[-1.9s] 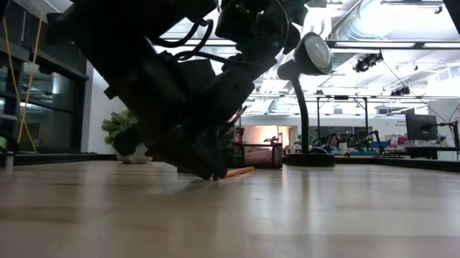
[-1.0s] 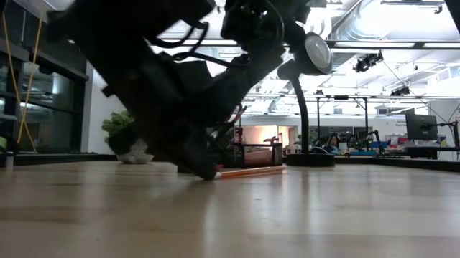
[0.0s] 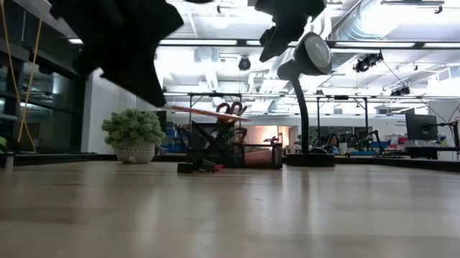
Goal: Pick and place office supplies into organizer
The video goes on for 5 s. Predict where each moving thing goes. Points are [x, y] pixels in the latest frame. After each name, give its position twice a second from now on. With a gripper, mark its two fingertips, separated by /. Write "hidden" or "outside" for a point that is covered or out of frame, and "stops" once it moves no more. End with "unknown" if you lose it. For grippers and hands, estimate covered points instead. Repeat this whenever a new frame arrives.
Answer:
orange pencil: [206, 113] [185, 86] [203, 61] [189, 72] [203, 93] [215, 112] stops
robot's left gripper: [163, 103]/[163, 103] [141, 74]/[141, 74] [164, 41]/[164, 41] [164, 45]/[164, 45] [184, 62]/[184, 62] [200, 80]/[200, 80] [201, 86]/[198, 87] [199, 79]/[189, 82] [177, 47]/[173, 52] [193, 53]/[192, 55] [170, 78]/[168, 80]
robot's right gripper: [265, 56]/[260, 62] [273, 41]/[268, 48] [279, 44]/[274, 51] [283, 37]/[278, 45] [281, 36]/[277, 44] [280, 36]/[276, 44] [280, 36]/[276, 44] [280, 36]/[276, 44] [280, 36]/[276, 44] [284, 31]/[280, 40] [277, 27]/[272, 39]

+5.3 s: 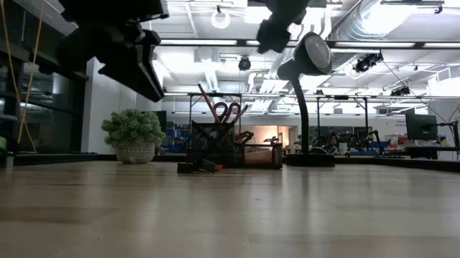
black binder clip: [186, 168] [186, 168] [186, 168] [186, 168] [186, 168] [186, 168] [184, 168] [183, 168] [191, 170] [195, 168] [196, 167]
black binder clip: [206, 166] [206, 166] [206, 166] [206, 166] [206, 166] [206, 166] [206, 166] [204, 166] [159, 166] [138, 164] [135, 164]
robot's left gripper: [162, 97]/[159, 99] [142, 98]/[138, 100] [121, 74]/[117, 73] [135, 34]/[134, 32] [123, 17]/[119, 13] [123, 17]/[118, 13] [123, 17]/[118, 14] [124, 17]/[119, 14] stops
robot's right gripper: [266, 39]/[262, 50] [245, 64]/[241, 73] [231, 108]/[221, 112] [213, 142]/[203, 140] [221, 153]/[210, 149] [217, 152]/[201, 145] [211, 174]/[195, 165] [207, 178]/[196, 172] [201, 178]/[198, 176] [193, 160]/[193, 160] [183, 129]/[183, 129]

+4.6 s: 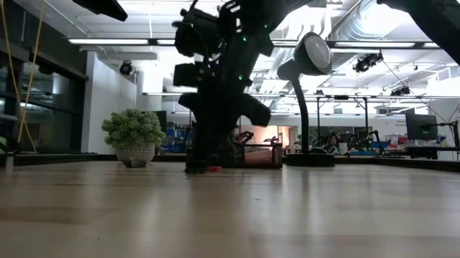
black binder clip: [195, 168] [196, 167] [196, 167] [196, 167] [196, 167] [198, 167] [204, 167] [210, 159] [208, 134] [210, 140] [211, 150]
robot's left gripper: [125, 17]/[121, 14] [126, 17]/[121, 14] outside outside outside outside outside outside outside outside outside
robot's right gripper: [196, 157]/[196, 157] [183, 127]/[183, 127] [198, 138]/[205, 140] [198, 151]/[207, 154] [195, 163]/[205, 165] [193, 173]/[203, 176] [205, 180]/[205, 180] [209, 169]/[209, 169] [204, 125]/[204, 125] [207, 130]/[207, 130] [211, 137]/[211, 137]

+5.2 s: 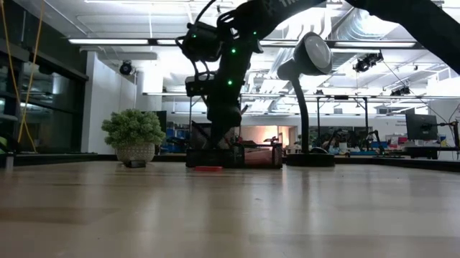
robot's left gripper: outside outside [102, 23]/[97, 22] [98, 64]/[91, 66] [136, 64]/[131, 66] [154, 94]/[148, 96] [149, 125]/[143, 126] [158, 131]/[154, 131] [151, 132]/[146, 132] [147, 138]/[144, 138] [148, 140]/[143, 140]
robot's right gripper: [212, 138]/[212, 136] [208, 122]/[208, 119] [227, 107]/[227, 107] [259, 93]/[259, 91] [293, 15]/[294, 17] [356, 47]/[358, 52] [340, 67]/[342, 71] [333, 80]/[333, 82] [332, 80]/[334, 83] [325, 80]/[328, 83] [325, 80]/[328, 84]

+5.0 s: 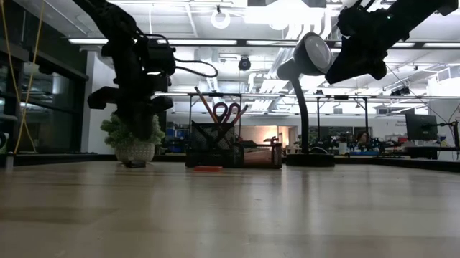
black binder clip: [135, 164] [135, 164] [135, 164] [135, 164] [135, 164] [135, 164] [135, 164] [135, 164] [134, 164] [137, 158] [148, 144]
robot's left gripper: [148, 140]/[143, 140] [141, 117]/[141, 117] [142, 134]/[139, 134] [133, 152]/[125, 155] [128, 163]/[121, 165] [135, 155]/[130, 157] [127, 158]/[122, 160] [130, 158]/[125, 159] [127, 168]/[121, 169] [123, 169]/[123, 169] [137, 154]/[137, 154]

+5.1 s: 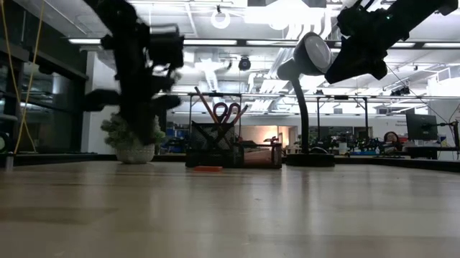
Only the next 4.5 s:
black binder clip: [150, 141] [195, 109] [212, 130] [215, 136] [217, 134] [216, 139] [213, 149] [207, 158] stops
robot's left gripper: [146, 146]/[146, 146] [197, 104]/[197, 104] [207, 129]/[207, 129] [212, 133]/[211, 135] [216, 129]/[213, 132] [221, 127]/[216, 130] [216, 126]/[211, 130] [224, 96]/[220, 101] [244, 132]/[237, 136] [223, 151]/[215, 153]

